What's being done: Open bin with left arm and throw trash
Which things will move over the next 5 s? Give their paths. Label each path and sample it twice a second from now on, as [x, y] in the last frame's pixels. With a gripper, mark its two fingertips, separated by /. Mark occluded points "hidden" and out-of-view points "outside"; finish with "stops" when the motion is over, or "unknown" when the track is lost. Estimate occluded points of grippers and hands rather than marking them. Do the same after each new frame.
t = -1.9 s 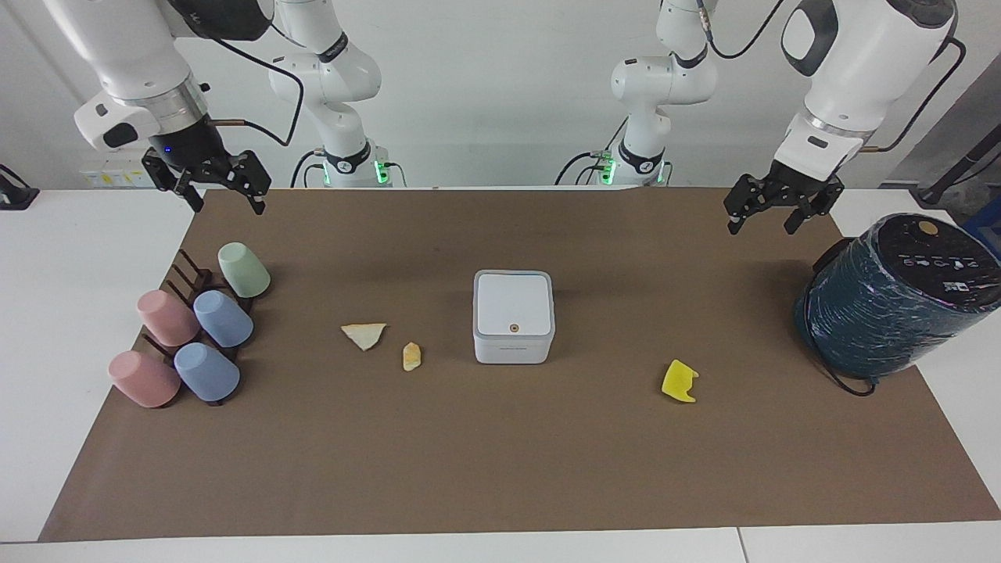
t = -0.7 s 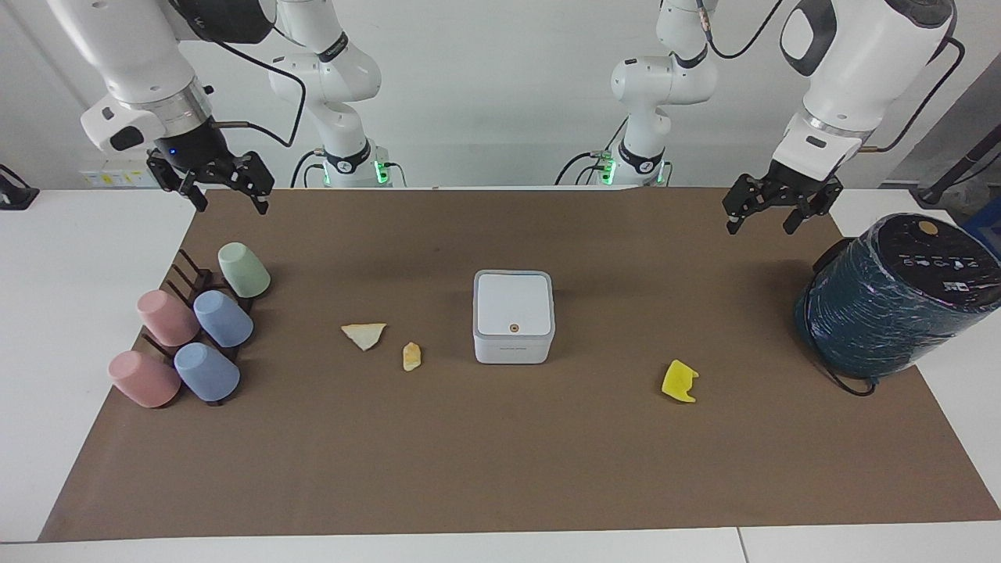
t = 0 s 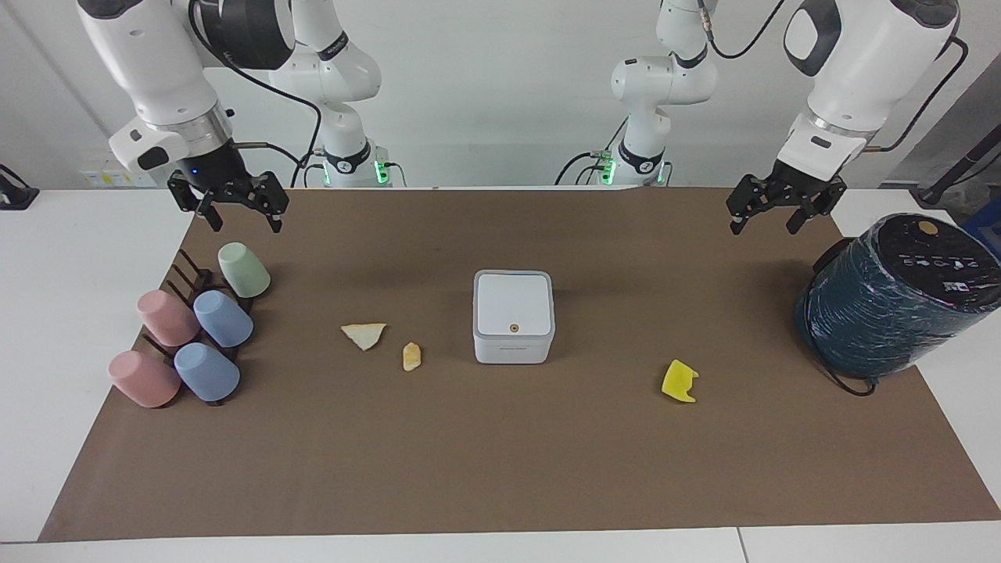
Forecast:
cream triangular scrap: [364, 335] [364, 335] [364, 335] [364, 335] [364, 335] [364, 335] [365, 337] [366, 340] [362, 333] [352, 316] [344, 290]
robot's left gripper: [739, 230]/[791, 229] [739, 230]/[792, 229] [734, 229]/[787, 229] [722, 228]/[776, 229] [674, 232]/[729, 237] [662, 256]/[680, 258] [635, 269]/[636, 269] [595, 298]/[595, 298] [560, 301]/[561, 301] [538, 317]/[539, 317] [519, 328]/[519, 328]
robot's right gripper: [221, 227]/[276, 229] [253, 262]/[306, 261] [304, 318]/[351, 302] [321, 342]/[358, 316] [328, 341]/[360, 314] [335, 344]/[363, 320] [347, 346]/[368, 328] [354, 343]/[364, 335] [353, 332]/[360, 328] [345, 310]/[353, 308] [338, 284]/[347, 282]

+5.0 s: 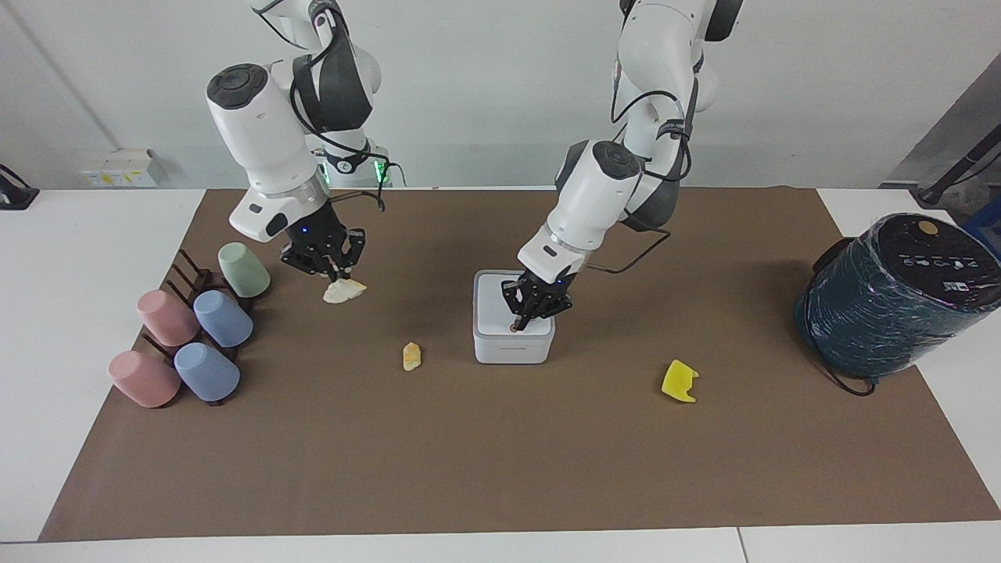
cream triangular scrap: [344, 289] [359, 283] [364, 281] [376, 277] [435, 289] [497, 315] [509, 314] [510, 318] [514, 327] stops
robot's left gripper: [518, 328]/[519, 328] [515, 331]/[515, 331] [516, 327]/[517, 327] [586, 306]/[586, 306] [637, 304]/[645, 303] [663, 312]/[712, 307] [698, 341]/[745, 335] [677, 385]/[723, 383] [668, 382]/[713, 386] [658, 379]/[702, 386] [665, 383]/[686, 387]
robot's right gripper: [338, 283]/[347, 281] [353, 277]/[361, 276] [359, 275]/[367, 274] [362, 268]/[371, 267] [435, 281]/[443, 280] [487, 314]/[494, 311] [495, 309]/[502, 305] [489, 311]/[508, 300] [478, 313]/[518, 290] [420, 313]/[469, 293] [371, 330]/[419, 319]

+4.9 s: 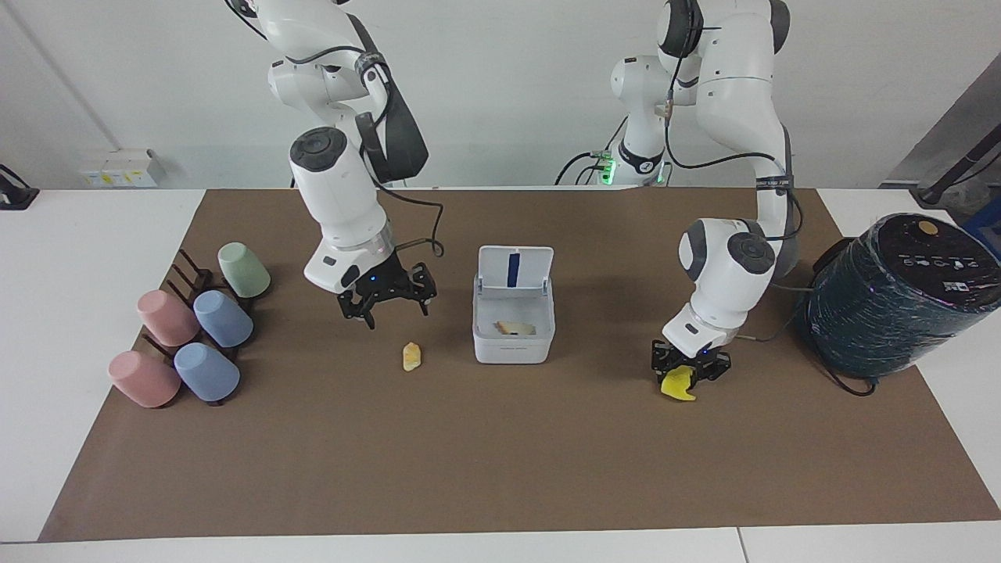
small pale orange scrap: [411, 357] [411, 357] [411, 357] [408, 358] [375, 354] [349, 336] [399, 322] [456, 311] [507, 308] [504, 307] [493, 310]
yellow scrap: [677, 382] [682, 385] [668, 376] [597, 341] [535, 307] [522, 316] stops
robot's left gripper: [660, 381]/[692, 387] [676, 385]/[678, 386] [663, 374]/[664, 374] [586, 338]/[588, 338] [526, 303]/[528, 304] [509, 295]/[531, 299] [515, 287]/[562, 294] [655, 285]/[704, 284] [720, 277]/[770, 271] [749, 226]/[803, 222] [745, 229]/[799, 227]
robot's right gripper: [375, 325]/[424, 312] [382, 354]/[427, 343] [392, 364]/[433, 353] [404, 359]/[415, 356] [379, 353]/[382, 352] [349, 333]/[353, 333] [392, 319]/[396, 318] [463, 307]/[466, 306] [508, 305]/[511, 304] [505, 304]/[520, 300] [489, 303]/[533, 293]

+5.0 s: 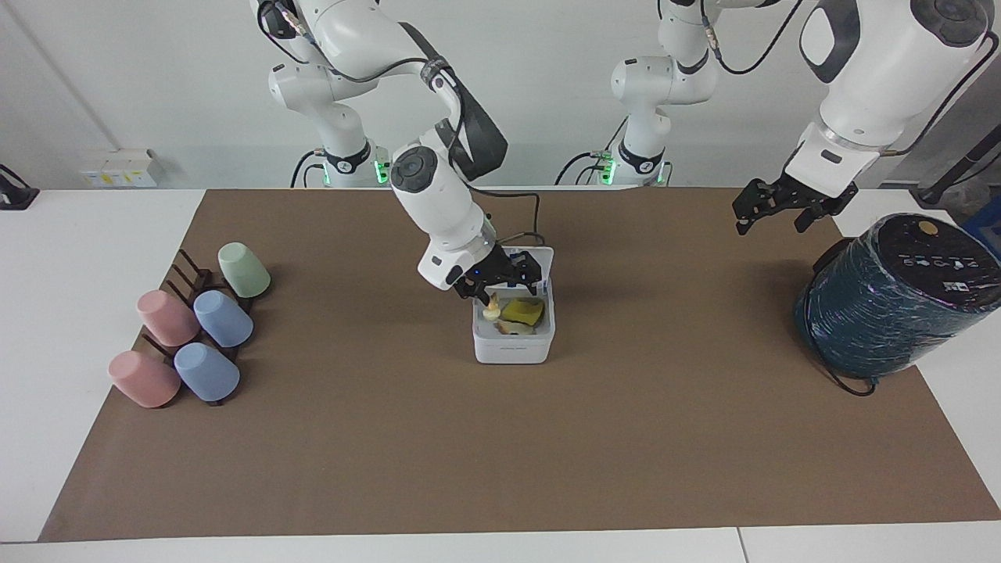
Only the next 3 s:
robot's left gripper: [745, 229]/[799, 227] [749, 236]/[804, 233] [748, 248]/[803, 246] stops
robot's right gripper: [489, 303]/[533, 293] [499, 302]/[542, 291] [418, 324]/[470, 315] [306, 294]/[362, 295] [216, 233]/[274, 236] [203, 211]/[259, 213] [202, 211]/[259, 212]

